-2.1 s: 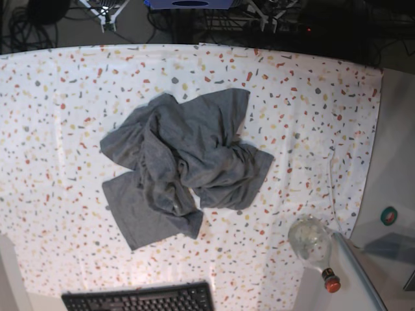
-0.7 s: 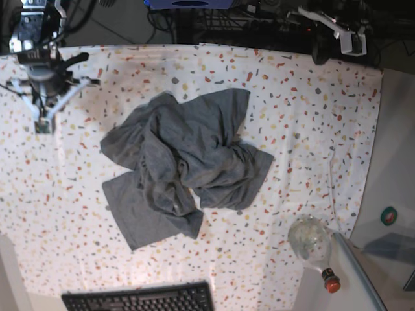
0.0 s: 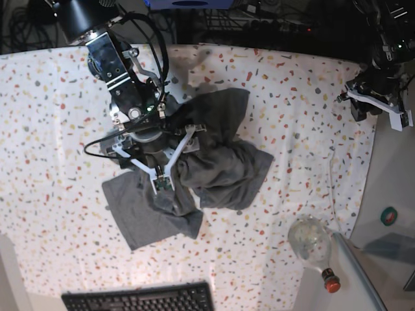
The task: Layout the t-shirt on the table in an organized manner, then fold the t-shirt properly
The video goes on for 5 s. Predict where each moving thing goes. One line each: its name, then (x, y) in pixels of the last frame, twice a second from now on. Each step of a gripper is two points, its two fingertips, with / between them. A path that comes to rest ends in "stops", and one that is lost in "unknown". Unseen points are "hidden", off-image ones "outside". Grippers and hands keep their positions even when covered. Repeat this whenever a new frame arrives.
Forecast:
grey t-shirt: (183, 166) (183, 166) (141, 164) (119, 160) (115, 159) (112, 159) (109, 159) (107, 159) (113, 155) (130, 149) (117, 201)
robot's left gripper: (372, 112)/(358, 117) (368, 103)/(355, 109) (366, 100)/(353, 106) (354, 106)/(340, 109) (352, 108)/(337, 112) (283, 115)/(251, 112) (225, 133)/(195, 139) (224, 148)/(202, 162) (281, 163)/(280, 163) (331, 156)/(330, 157) (279, 270)/(278, 270)
robot's right gripper: (181, 163)/(148, 169) (161, 171)/(159, 172) (17, 173)/(16, 172) (8, 160)/outside (52, 124)/(41, 103) (33, 117)/(32, 116) (13, 124)/(12, 124) (10, 125)/(9, 124) (12, 157)/(11, 157) outside outside

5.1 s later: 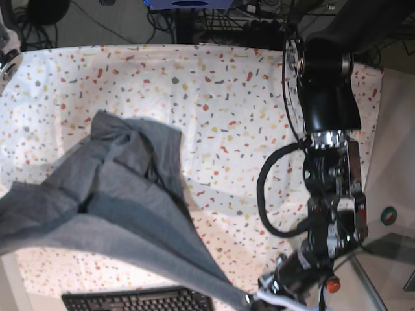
grey t-shirt: (113, 214) (118, 278) (134, 176) (130, 196) (130, 196) (130, 196) (132, 186) (139, 161) (142, 149) (144, 150) (140, 162)
robot's left gripper: (264, 309)/(263, 310) outside (274, 125)/(273, 125) (278, 151)/(277, 152) (278, 141)/(277, 141) (277, 137)/(276, 137) (277, 134)/(276, 134) (283, 89)/(282, 89) (290, 78)/(289, 78) (282, 86)/(281, 86) (278, 137)/(277, 137)
robot's right gripper: outside outside (0, 125)/outside (9, 163)/(8, 163) (29, 136)/(13, 125) (32, 126)/(17, 116) (32, 118)/(29, 115) (31, 73)/(30, 73) (26, 61)/(25, 60) (20, 83)/(19, 82) (15, 131)/(14, 130)

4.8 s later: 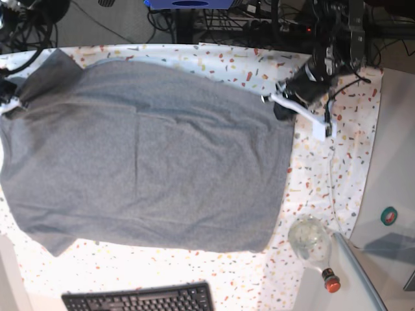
grey t-shirt: (141, 158) (139, 167) (139, 175) (139, 179) (139, 180) (139, 180) (139, 180) (139, 180) (139, 180) (141, 175) (143, 169)
robot's left gripper: (280, 115)/(279, 115) (277, 146)/(276, 146) (269, 164)/(268, 164) (270, 173)/(269, 173) (270, 181)/(269, 182) (317, 181)/(289, 204) (309, 114)/(284, 137) (288, 139)/(276, 152) (284, 136)/(283, 137) (299, 141)/(298, 142) (302, 150)/(301, 151)
robot's right gripper: (8, 114)/(8, 114) (21, 146)/(20, 146) (19, 169)/(19, 168) (32, 181)/(32, 181) (33, 183)/(32, 183) (9, 171)/outside (22, 109)/(7, 96) (16, 109)/(8, 92) (7, 127)/(4, 111) outside outside

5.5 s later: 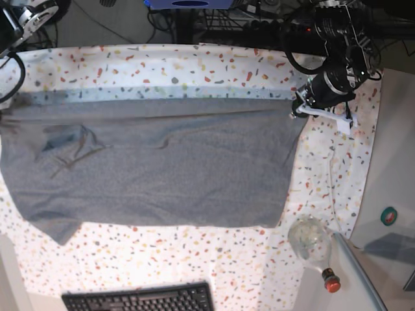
grey t-shirt: (145, 163) (153, 138) (154, 130) (154, 130) (154, 130) (154, 130) (154, 130) (155, 129) stops
robot's left gripper: (301, 114)/(300, 114) (311, 87)/(310, 88) (312, 82)/(311, 83) (331, 82)/(309, 100) (368, 95)/(358, 106) (363, 92)/(363, 92) (362, 94)/(362, 94) (368, 86)/(355, 102) (370, 83)/(354, 103) (368, 76)/(352, 97) (368, 77)/(352, 97)
robot's right gripper: outside (3, 92)/(2, 91) (8, 80)/(7, 79) outside outside (7, 166)/outside (7, 156)/(6, 155) (13, 133)/(12, 132) (18, 148)/(4, 132) (33, 184)/(15, 173) (28, 172)/(23, 169)

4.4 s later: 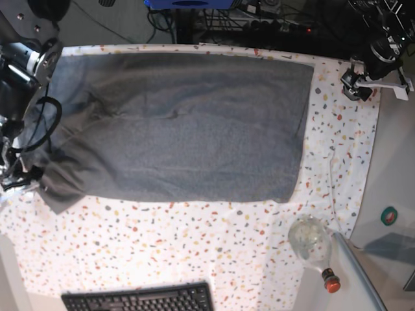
grey t-shirt: (158, 128) (158, 128) (157, 128) (157, 128) (156, 128) (153, 126) (149, 122) (148, 120) (148, 120) (148, 120) (153, 126)
robot's left gripper: (368, 77)/(352, 97) (368, 77)/(352, 97) (359, 118)/(341, 137) (308, 162)/(290, 181) (296, 172)/(295, 173) (295, 165)/(295, 166) (285, 116)/(285, 116) (306, 113)/(275, 116) (309, 145)/(283, 154) (286, 144)/(277, 147) (286, 180)/(285, 181)
robot's right gripper: (31, 188)/(14, 177) (31, 174)/(20, 167) (15, 189)/(14, 188) (15, 193)/(14, 193) (15, 190)/(14, 189) stops

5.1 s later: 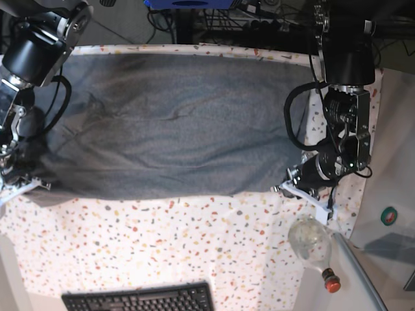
grey t-shirt: (154, 127) (157, 131) (155, 129) (152, 126) (154, 126) (154, 126) (154, 126) (156, 136) (156, 136) stops
robot's left gripper: (287, 192)/(286, 193) (291, 217)/(290, 218) (292, 200)/(291, 200) (307, 162)/(281, 163) (325, 165)/(293, 171) (308, 187)/(281, 197) (284, 187)/(283, 187) (288, 223)/(287, 224) (293, 207)/(292, 207) (295, 197)/(294, 197) (294, 192)/(293, 192)
robot's right gripper: (19, 193)/(18, 193) (22, 209)/(21, 208) (21, 212)/(20, 211) (22, 202)/(21, 201) (24, 199)/(23, 198) (23, 197)/(22, 196) (26, 197)/(25, 196) (27, 212)/(26, 211) (27, 213)/(26, 213) (30, 206)/(29, 206) (35, 199)/(33, 199)

